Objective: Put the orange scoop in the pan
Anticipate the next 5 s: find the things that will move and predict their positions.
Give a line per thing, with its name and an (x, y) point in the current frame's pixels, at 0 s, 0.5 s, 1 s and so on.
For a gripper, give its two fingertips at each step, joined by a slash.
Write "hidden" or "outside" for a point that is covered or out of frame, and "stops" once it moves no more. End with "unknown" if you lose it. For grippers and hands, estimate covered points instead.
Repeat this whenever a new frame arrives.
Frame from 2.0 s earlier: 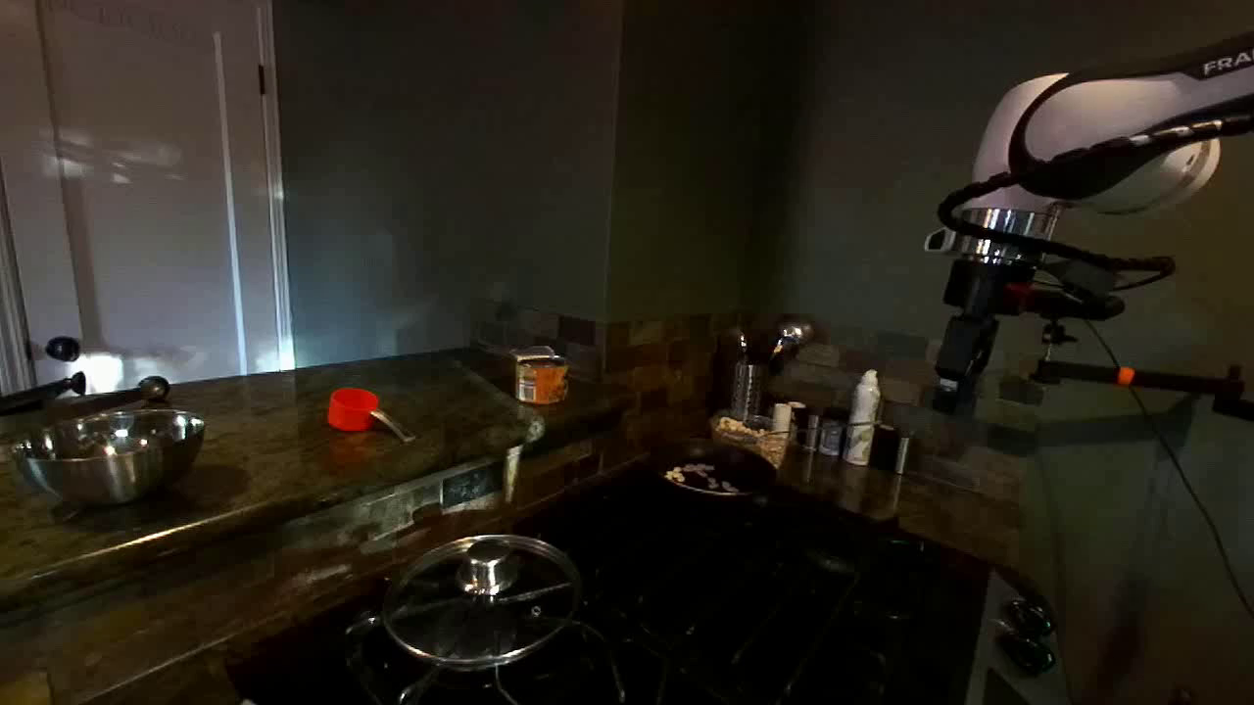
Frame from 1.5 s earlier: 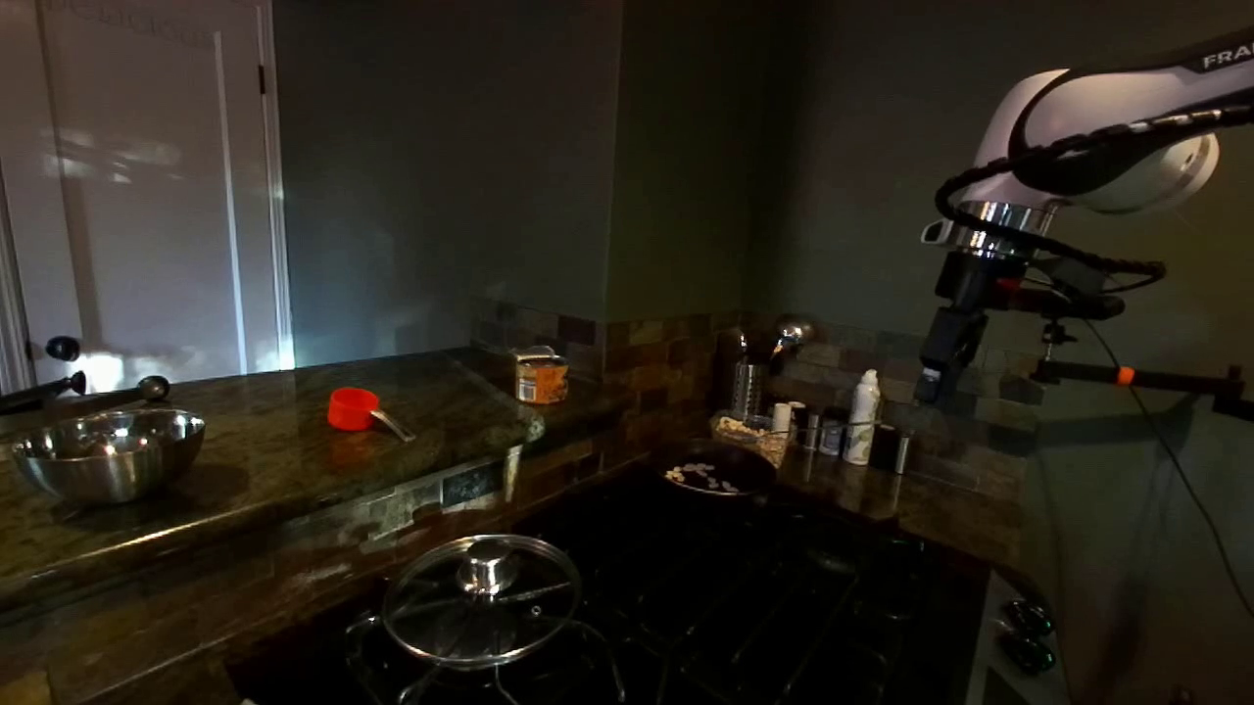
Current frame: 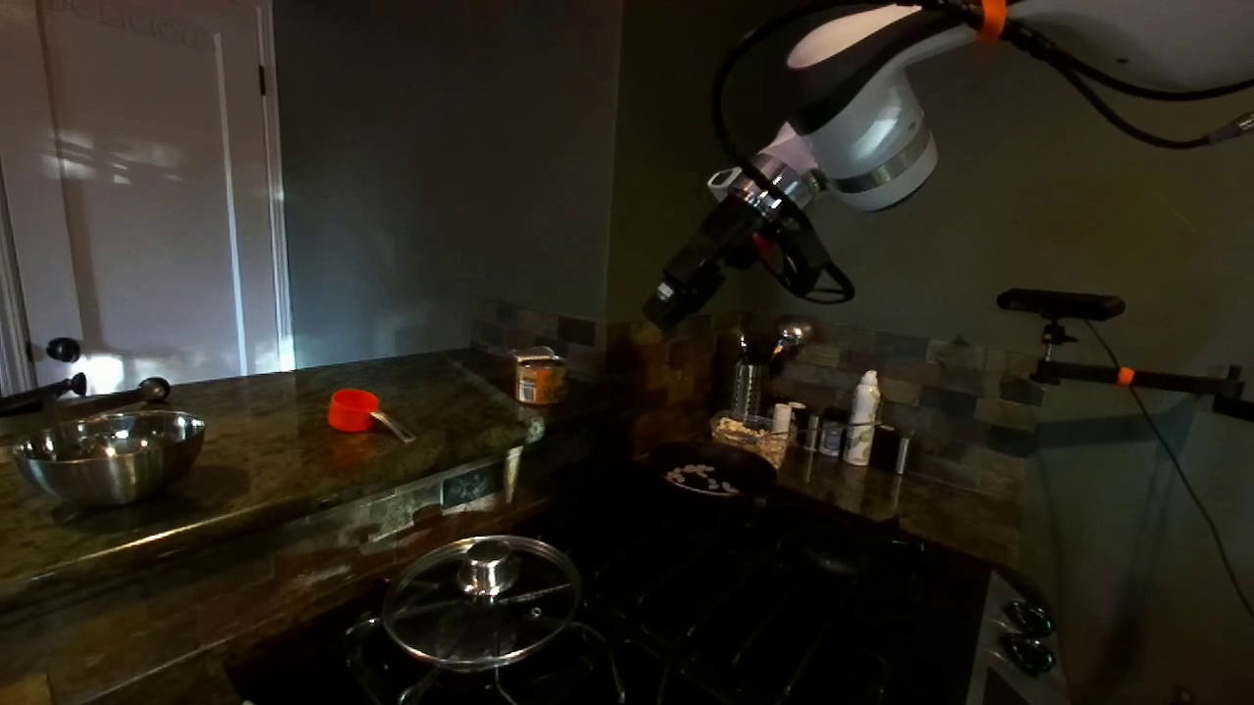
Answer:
orange scoop with metal handle: (363, 413) (363, 413) (363, 413) (363, 413) (363, 413) (363, 413) (361, 412) (359, 407) (364, 397) (377, 398) (389, 405)
gripper: (660, 332)/(648, 321) (552, 342)/(544, 345) (450, 361)/(433, 364) (449, 365)/(428, 368) (426, 405)/(395, 411) (405, 424)/(371, 432) (387, 423)/(372, 426) (375, 406)/(374, 406) (382, 397)/(381, 398) (395, 398)/(394, 398) (409, 411)/(408, 412)

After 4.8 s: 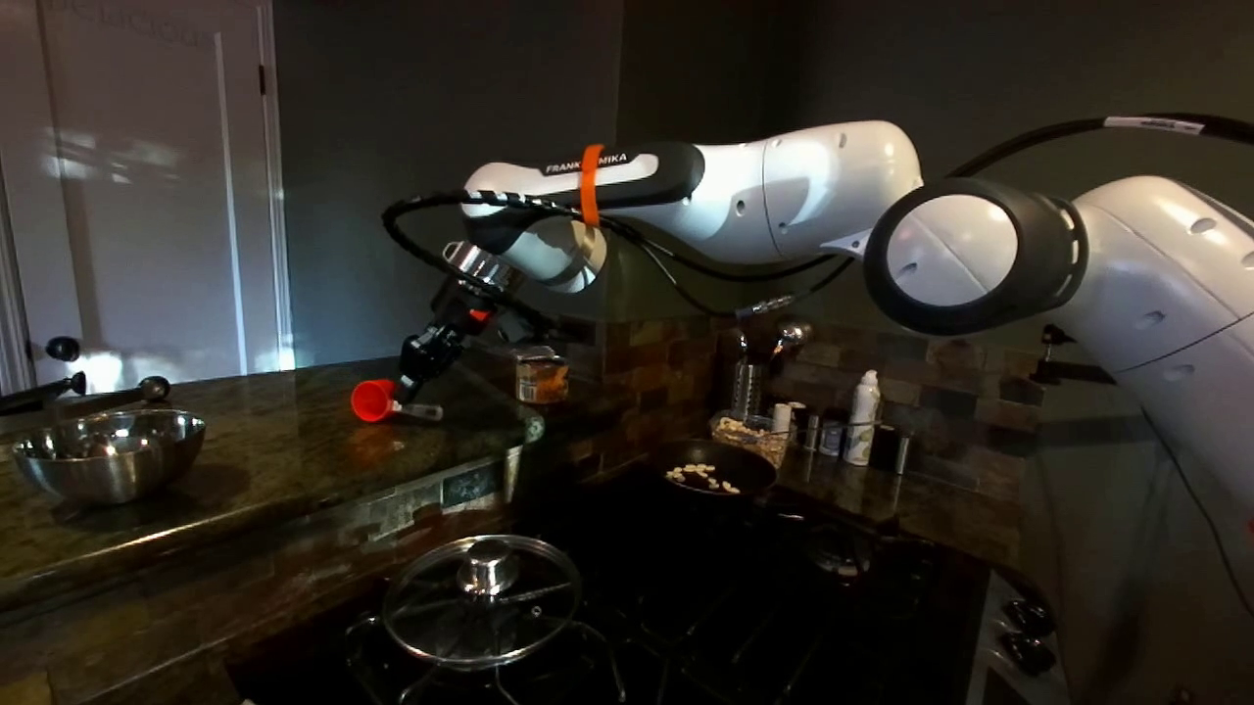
orange scoop with metal handle: (386, 403) (394, 407) (394, 393) (446, 368) (518, 342) (569, 338) (629, 360) (687, 380) (716, 400) (723, 418) (724, 433)
gripper: (403, 403)/(402, 404) (418, 420)/(417, 421) (423, 425)/(422, 426) (433, 363)/(432, 363) (534, 354)/(533, 354) (595, 360)/(593, 360) (635, 371)/(634, 370) (720, 404)/(718, 404) (728, 406)/(726, 405) (748, 446)/(746, 446) (777, 453)/(776, 452)

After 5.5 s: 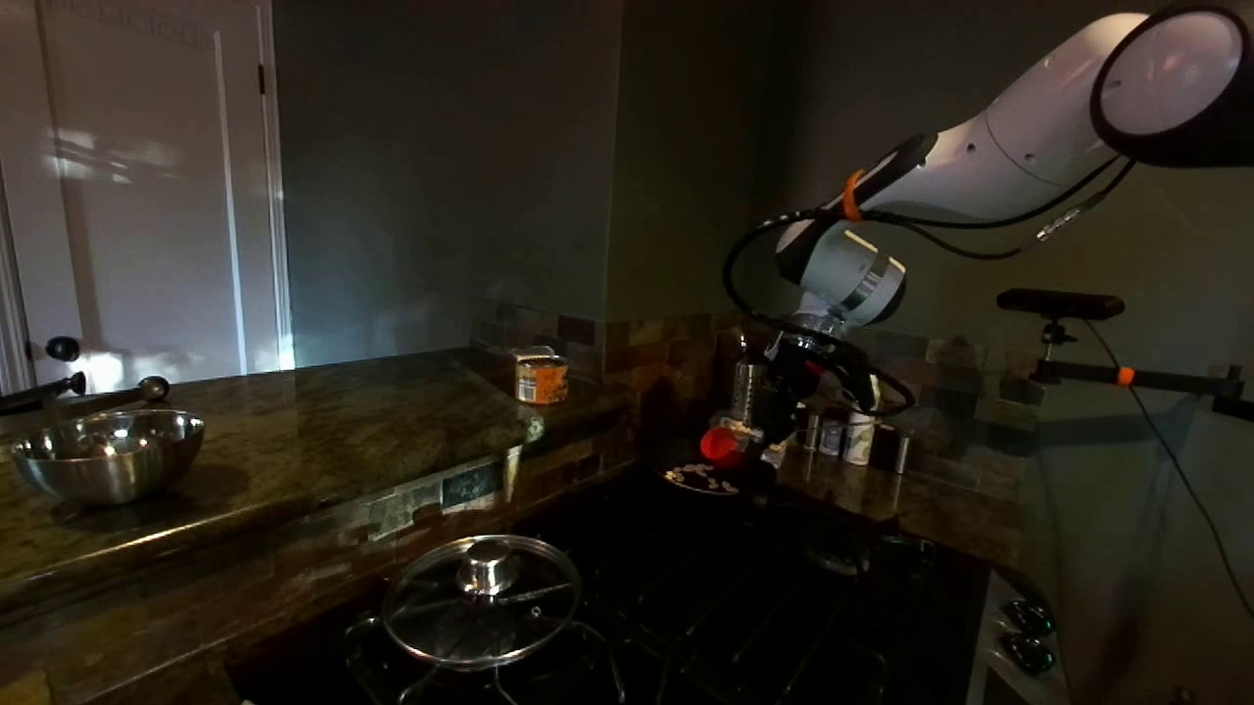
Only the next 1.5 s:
gripper: (755, 464)/(754, 463) (749, 464)/(748, 462) (738, 470)/(738, 469) (761, 450)/(747, 434)

